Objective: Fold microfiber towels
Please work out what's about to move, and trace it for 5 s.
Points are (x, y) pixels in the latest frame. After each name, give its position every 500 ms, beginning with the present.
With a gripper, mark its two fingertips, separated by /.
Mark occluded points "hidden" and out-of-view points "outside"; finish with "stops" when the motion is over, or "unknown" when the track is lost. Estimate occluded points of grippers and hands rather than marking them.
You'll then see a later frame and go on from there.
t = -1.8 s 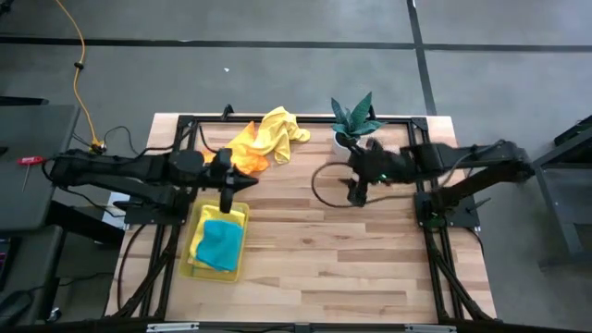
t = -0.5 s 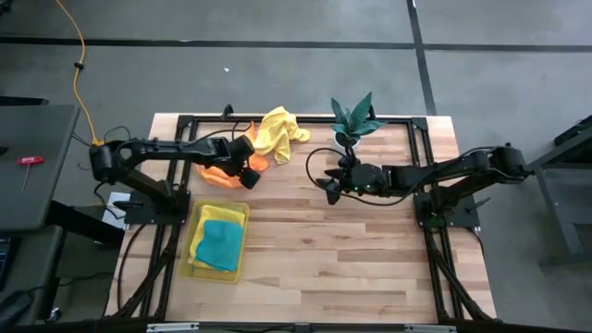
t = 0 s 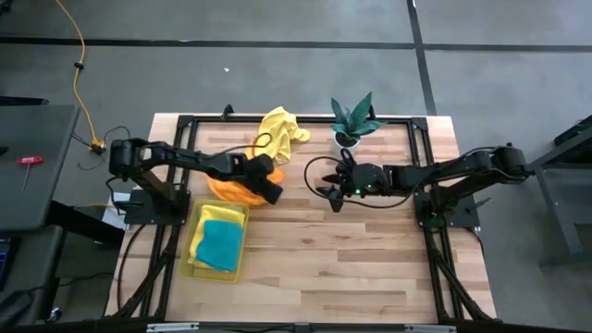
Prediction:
orange microfiber towel: (243, 184) (291, 216) (290, 218) (290, 219) (306, 211) (322, 201) (321, 215) (323, 230) stops
yellow microfiber towel: (279, 134) (302, 154) (304, 156) stops
robot's left gripper: (272, 191)/(272, 191) (312, 229)/(312, 229) (314, 233)/(314, 233) (314, 230)/(314, 230) (314, 220)/(314, 220) (306, 191)/(306, 191) (287, 226)/(288, 227) (299, 223)/(301, 229) (322, 190)/(325, 200) (345, 192)/(348, 202) (349, 195)/(354, 205)
robot's right gripper: (316, 189)/(322, 180) (347, 198)/(353, 188) (332, 219)/(341, 213) (329, 223)/(335, 220) (341, 221)/(341, 220) (357, 198)/(357, 198) (364, 230)/(364, 230) (377, 256)/(377, 256) (370, 255)/(370, 255) (361, 262)/(361, 262) (360, 261)/(360, 261)

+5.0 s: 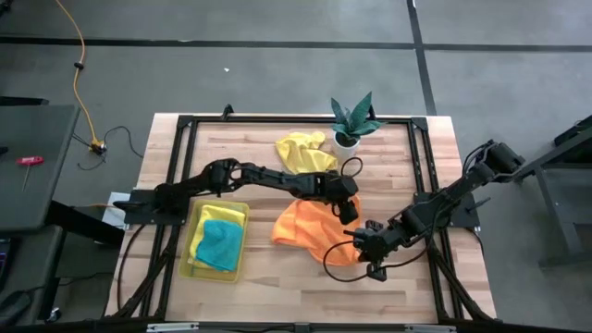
orange microfiber towel: (321, 228) (321, 228) (319, 202) (316, 176) (309, 189) (318, 227) (333, 262) (335, 251) (336, 241) (335, 231) (334, 224)
robot's left gripper: (349, 195)/(354, 205) (344, 204)/(345, 204) (335, 160)/(335, 160) (305, 142)/(305, 142) (289, 163)/(289, 163) (280, 210)/(280, 210) (298, 245)/(298, 245) (303, 244)/(303, 244) (313, 196)/(313, 196) (310, 169)/(311, 169) (310, 157)/(313, 162)
robot's right gripper: (360, 261)/(360, 261) (359, 258)/(359, 258) (363, 234)/(363, 234) (364, 189)/(364, 189) (379, 178)/(379, 178) (380, 227)/(380, 227) (379, 258)/(379, 258) (396, 225)/(396, 225) (388, 214)/(388, 214) (388, 197)/(388, 197) (387, 192)/(397, 188)

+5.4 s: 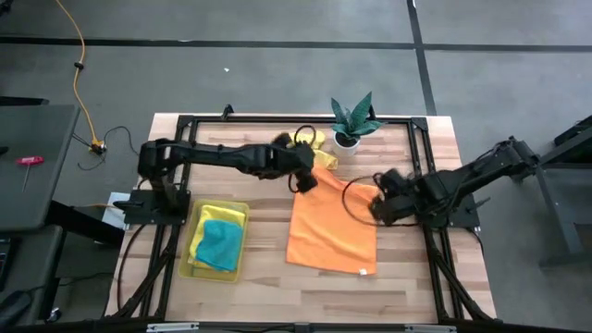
orange microfiber towel: (334, 224) (334, 224) (334, 224) (335, 225) (335, 225) (330, 231) (327, 234) (327, 234) (323, 248) (319, 257) (317, 251)
yellow microfiber towel: (306, 158) (306, 158) (306, 158) (306, 158) (306, 158) (304, 161) (303, 163) (303, 163) (301, 169) (301, 173) (301, 174)
robot's left gripper: (305, 157)/(310, 165) (308, 256)/(308, 257) (303, 265)/(303, 265) (304, 279)/(304, 279) (294, 253)/(294, 253) (287, 270)/(287, 270) (283, 283)/(283, 283) (307, 253)/(307, 253) (301, 272)/(301, 272) (292, 285)/(292, 285) (293, 284)/(293, 284)
robot's right gripper: (374, 198)/(387, 189) (366, 256)/(368, 253) (364, 281)/(364, 281) (379, 306)/(379, 306) (368, 269)/(368, 269) (384, 224)/(384, 224) (371, 224)/(371, 224) (356, 215)/(356, 215) (358, 210)/(358, 210) (349, 240)/(349, 240) (336, 227)/(336, 227)

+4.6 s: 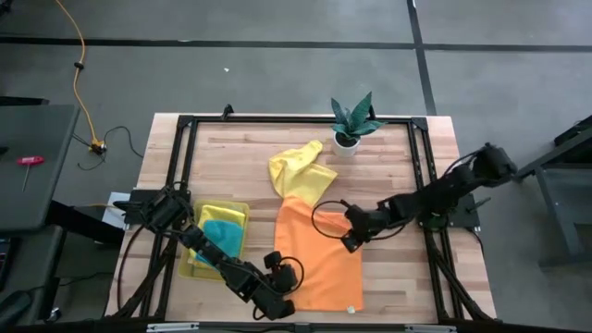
orange microfiber towel: (318, 258) (317, 250) (317, 249) (317, 248) (319, 248) (327, 250) (330, 251) stops
yellow microfiber towel: (301, 174) (301, 174) (301, 174) (301, 174) (301, 174) (301, 174) (300, 174) (300, 175) (280, 165) (266, 154) (265, 151)
robot's left gripper: (292, 284)/(292, 284) (293, 284)/(293, 284) (293, 284)/(293, 284) (296, 280)/(296, 280) (301, 266)/(301, 266) (285, 253)/(285, 253) (301, 188)/(301, 188) (300, 183)/(300, 183) (263, 157)/(263, 157) (255, 121)/(255, 121) (284, 160)/(284, 160)
robot's right gripper: (346, 243)/(346, 243) (336, 220)/(336, 220) (347, 180)/(347, 180) (356, 223)/(356, 223) (348, 254)/(348, 254) (372, 262)/(372, 262) (362, 248)/(362, 248) (341, 238)/(341, 238) (328, 246)/(328, 246) (332, 240)/(332, 240) (363, 234)/(363, 234)

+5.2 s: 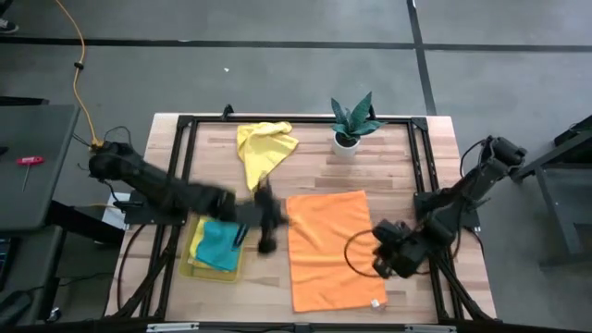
orange microfiber towel: (333, 252) (333, 252) (333, 252) (333, 252) (331, 249) (324, 235) (319, 229) stops
robot's left gripper: (291, 222)/(291, 222) (292, 278)/(292, 278) (299, 210)/(299, 210) (297, 202)/(297, 202) (288, 205)/(288, 205) (285, 183)/(285, 183) (285, 174)/(285, 174) (279, 251)/(279, 253) (274, 266)/(270, 282) (270, 270)/(265, 285) (273, 268)/(269, 281)
robot's right gripper: (373, 252)/(373, 252) (373, 266)/(373, 266) (363, 253)/(363, 253) (359, 243)/(359, 243) (355, 235)/(355, 235) (350, 219)/(350, 219) (349, 211)/(349, 211) (351, 218)/(351, 218) stops

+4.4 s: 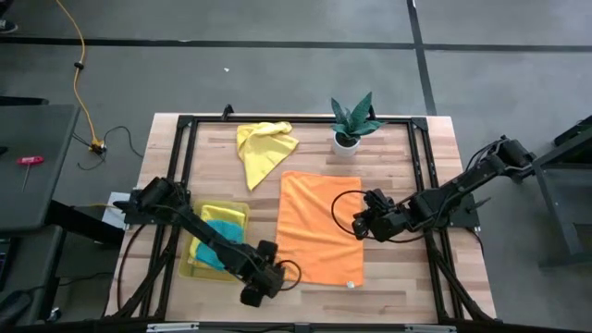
robot's left gripper: (271, 269)/(266, 285) (272, 269)/(268, 281) (278, 272)/(273, 283) (277, 270)/(271, 281) (277, 271)/(276, 274) (279, 270)/(279, 270) (275, 274)/(275, 274) stops
robot's right gripper: (354, 216)/(354, 216) (354, 216)/(354, 216) (354, 216)/(354, 216) (353, 216)/(353, 216) (353, 216)/(353, 216) (364, 261)/(364, 260) (361, 292)/(359, 281) (360, 293)/(356, 281) (362, 289)/(360, 284) stops

